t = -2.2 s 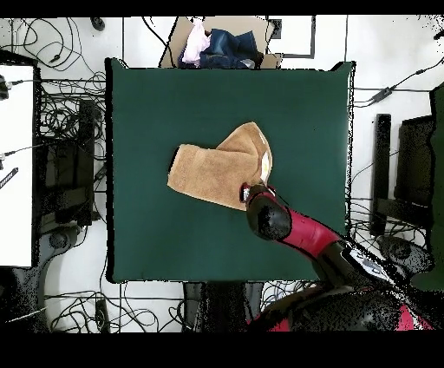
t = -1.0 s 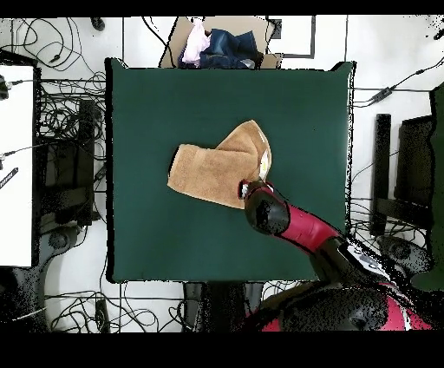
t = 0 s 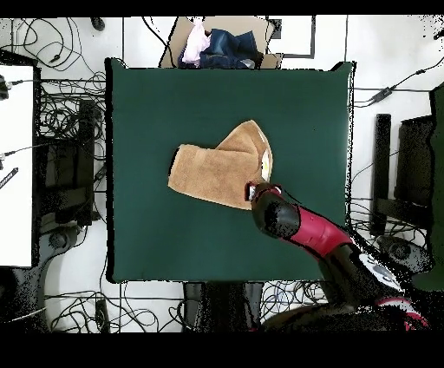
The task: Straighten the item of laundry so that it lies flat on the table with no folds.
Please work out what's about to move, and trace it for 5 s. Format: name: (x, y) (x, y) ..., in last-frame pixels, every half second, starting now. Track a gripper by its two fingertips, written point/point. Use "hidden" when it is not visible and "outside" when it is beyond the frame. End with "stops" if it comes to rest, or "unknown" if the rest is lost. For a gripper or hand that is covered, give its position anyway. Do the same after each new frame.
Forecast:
gripper: (251, 183)/(264, 183) (258, 185)/(271, 185) (251, 189)/(264, 189) (255, 188)/(267, 188) (256, 188)/(268, 188) (268, 190)/(280, 191) (266, 194)/(279, 195) (262, 197)/(274, 198) (261, 199)/(273, 201) (256, 206)/(268, 207) (255, 205)/(267, 206)

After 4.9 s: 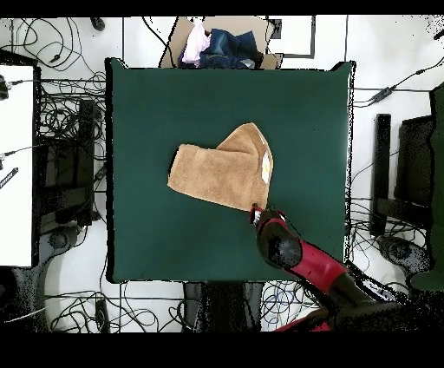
tan towel: (225, 172) (225, 172) (227, 173) (228, 174) (228, 174) (228, 174) (228, 175) (229, 176) (230, 178) (234, 186) (241, 201)
gripper: (256, 205)/(267, 206) (256, 205)/(268, 206) (263, 204)/(264, 204) (264, 204)/(264, 204) (264, 204)/(264, 205) (264, 205)/(265, 205) (264, 206)/(265, 206) (264, 207)/(265, 207) (265, 210)/(266, 210) (272, 220)/(272, 220) (284, 241)/(284, 241)

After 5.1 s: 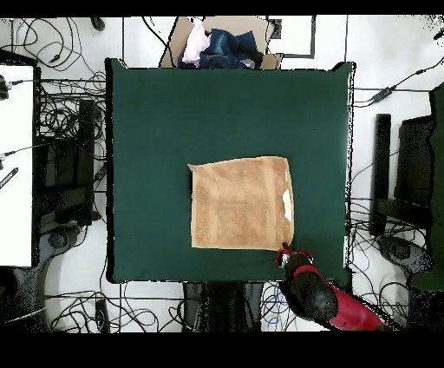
tan towel: (243, 204) (246, 212) (249, 216) stops
gripper: (284, 243)/(285, 243) (288, 254)/(288, 254) (289, 262)/(289, 262) (288, 261)/(289, 261) (281, 260)/(293, 260) (280, 258)/(292, 258) (288, 262)/(301, 262) (292, 258)/(305, 258) (266, 241)/(278, 241) (271, 228)/(271, 228) (270, 223)/(270, 223)

